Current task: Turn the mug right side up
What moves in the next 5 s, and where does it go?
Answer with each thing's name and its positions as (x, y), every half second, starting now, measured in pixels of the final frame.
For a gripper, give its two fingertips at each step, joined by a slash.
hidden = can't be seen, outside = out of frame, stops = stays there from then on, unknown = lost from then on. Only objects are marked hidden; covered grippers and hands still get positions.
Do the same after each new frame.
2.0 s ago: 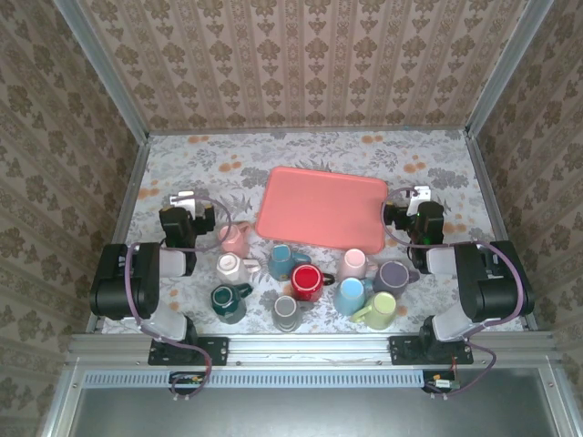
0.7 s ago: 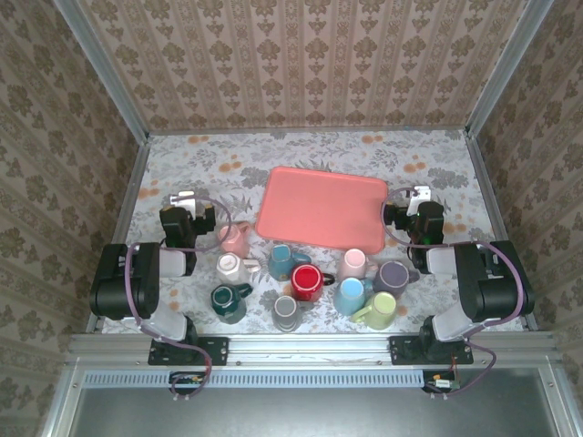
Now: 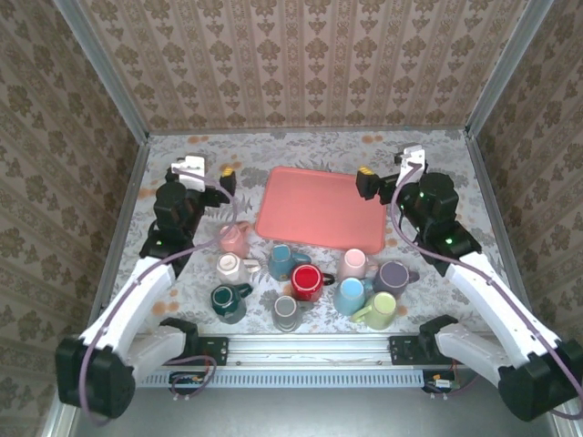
salmon pink mug: (235, 239) (235, 239) (235, 239) (235, 239) (236, 239) (232, 222) (224, 194) (259, 200) (280, 201) (279, 201) (277, 208)
robot's left gripper: (189, 164)/(226, 168) (191, 202)/(229, 206) (208, 227)/(241, 235) (214, 230)/(244, 235) (218, 237)/(247, 242) (220, 242)/(244, 246) (211, 206)/(238, 212) (234, 189)/(258, 208) (268, 191)/(281, 216) (266, 195)/(280, 218) (266, 200)/(281, 222)
robot's right gripper: (364, 166)/(399, 158) (363, 196)/(395, 191) (343, 229)/(369, 226) (340, 232)/(365, 230) (338, 234)/(364, 232) (339, 233)/(365, 231) (345, 229)/(369, 226) (330, 221)/(349, 222) (307, 209)/(317, 220) (298, 205)/(305, 217) (294, 208)/(298, 217)

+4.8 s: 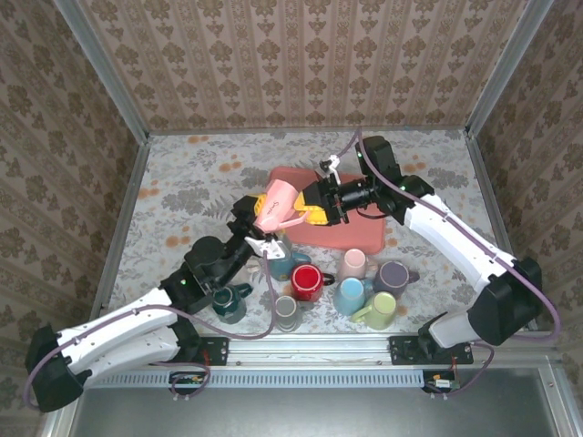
salmon pink mug: (278, 207) (276, 210) (296, 191) (332, 187) (321, 182) (298, 188) (283, 175) (280, 169) stops
robot's left gripper: (265, 197)/(280, 220) (265, 201)/(280, 223) (254, 192)/(275, 221) (204, 187)/(239, 202) (188, 207)/(224, 207) (179, 209)/(216, 205) (184, 207)/(220, 204) (185, 206)/(221, 204) (187, 206)/(224, 205) (193, 212)/(229, 207) (198, 261)/(221, 231)
robot's right gripper: (295, 208)/(300, 217) (294, 213)/(295, 216) (314, 196)/(316, 199) (342, 197)/(346, 197) (334, 194)/(338, 193) (309, 200)/(313, 198) (294, 187)/(297, 185) (285, 179)/(289, 177) (279, 182)/(295, 173) (290, 168)/(311, 160) (322, 197)/(345, 193)

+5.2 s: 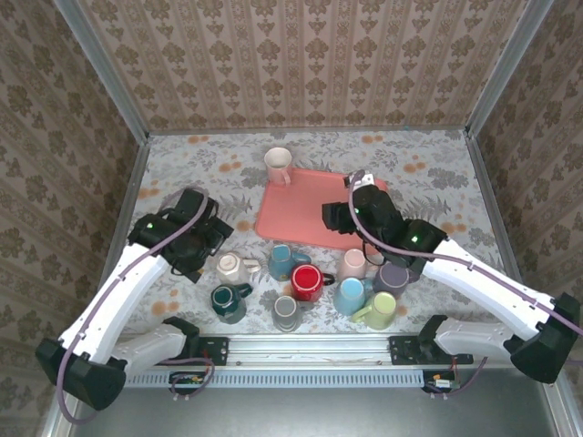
white mug: (234, 269) (234, 269) (235, 269) (232, 268) (221, 252) (219, 220) (239, 198) (257, 189) (263, 188) (267, 189) (267, 192)
robot's left gripper: (202, 267)/(224, 237) (212, 275)/(234, 247) (220, 280)/(238, 256) (222, 279)/(237, 258) (206, 262)/(221, 241) (203, 232)/(222, 216) (219, 199)/(239, 195) (241, 192)/(258, 198) (250, 185)/(263, 196) (256, 190)/(268, 202) (255, 192)/(266, 205)
robot's right gripper: (328, 206)/(351, 202) (332, 219)/(355, 215) (331, 220)/(354, 217) (331, 224)/(354, 220) (329, 225)/(352, 221) (313, 219)/(335, 214) (322, 206)/(342, 204) (305, 199)/(315, 203) (292, 202)/(298, 207) (280, 204)/(283, 208) (280, 202)/(283, 208)

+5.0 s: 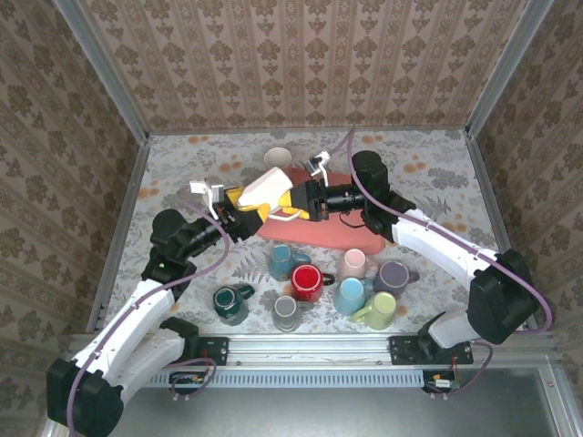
white mug: (267, 192) (267, 191) (278, 193) (310, 187) (325, 178) (306, 176) (305, 166) stops
robot's left gripper: (255, 192)/(266, 205) (253, 191)/(266, 204) (252, 197)/(269, 213) (215, 189)/(247, 194) (200, 202)/(235, 204) (197, 201)/(234, 204) (197, 200)/(234, 203) (198, 200)/(234, 203) (201, 201)/(237, 204) (211, 219)/(246, 216) (207, 254)/(243, 264)
robot's right gripper: (280, 202)/(284, 208) (282, 204)/(284, 207) (287, 209)/(287, 210) (324, 206)/(327, 206) (337, 191)/(342, 189) (313, 188)/(316, 187) (309, 179)/(313, 178) (305, 178)/(315, 175) (309, 175)/(329, 169) (309, 194)/(331, 183) (320, 220)/(342, 206)

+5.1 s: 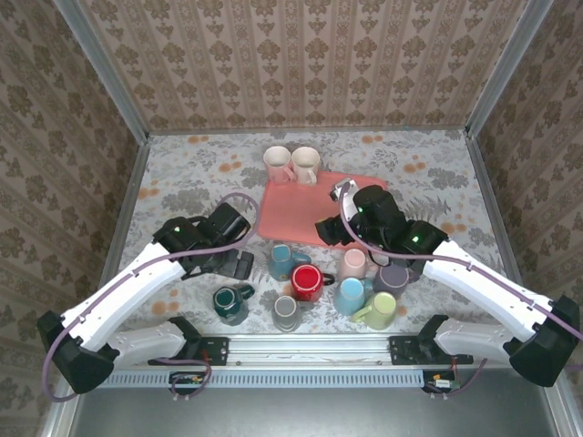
dark green mug: (231, 305) (231, 305) (232, 306) (233, 307) (230, 298) (226, 283) (224, 237) (245, 210) (258, 204) stops
robot's left gripper: (206, 256)/(242, 266) (211, 281)/(245, 292) (214, 297)/(247, 311) (215, 302)/(240, 315) (215, 299)/(241, 309) (211, 286)/(237, 293) (200, 238)/(229, 250) (218, 200)/(244, 220) (238, 197)/(260, 219) (237, 197)/(260, 219) (233, 199)/(255, 220)
robot's right gripper: (319, 222)/(341, 208) (320, 229)/(341, 215) (319, 232)/(340, 219) (317, 234)/(338, 221) (317, 234)/(338, 221) (315, 233)/(335, 220) (317, 207)/(337, 201) (330, 184)/(345, 191) (297, 186)/(304, 200) (278, 200)/(283, 211) (275, 207)/(277, 210)

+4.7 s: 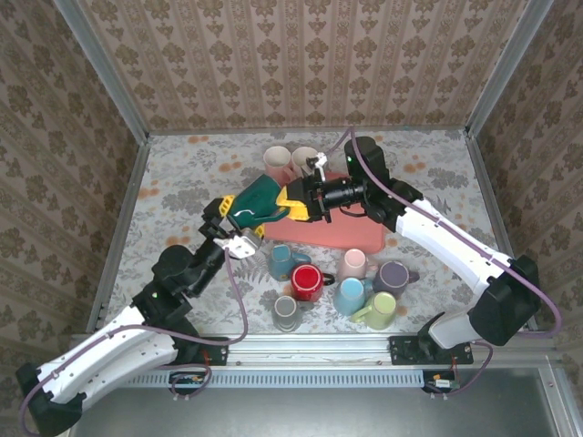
dark green mug: (257, 204) (254, 205) (271, 198) (302, 188) (334, 177) (339, 178) (336, 173) stops
robot's left gripper: (236, 198)/(258, 219) (233, 199)/(254, 220) (223, 201)/(254, 228) (206, 190)/(244, 208) (216, 209)/(251, 226) (219, 210)/(253, 227) (218, 209)/(253, 227) (219, 208)/(253, 226) (219, 209)/(253, 226) (229, 215)/(261, 232) (230, 227)/(264, 228)
robot's right gripper: (278, 202)/(281, 210) (275, 207)/(276, 210) (290, 200)/(292, 204) (348, 181)/(352, 181) (349, 184)/(352, 183) (344, 191)/(348, 190) (340, 182)/(344, 181) (336, 180)/(343, 179) (331, 176)/(345, 173) (337, 174)/(354, 169) (346, 207)/(363, 206)

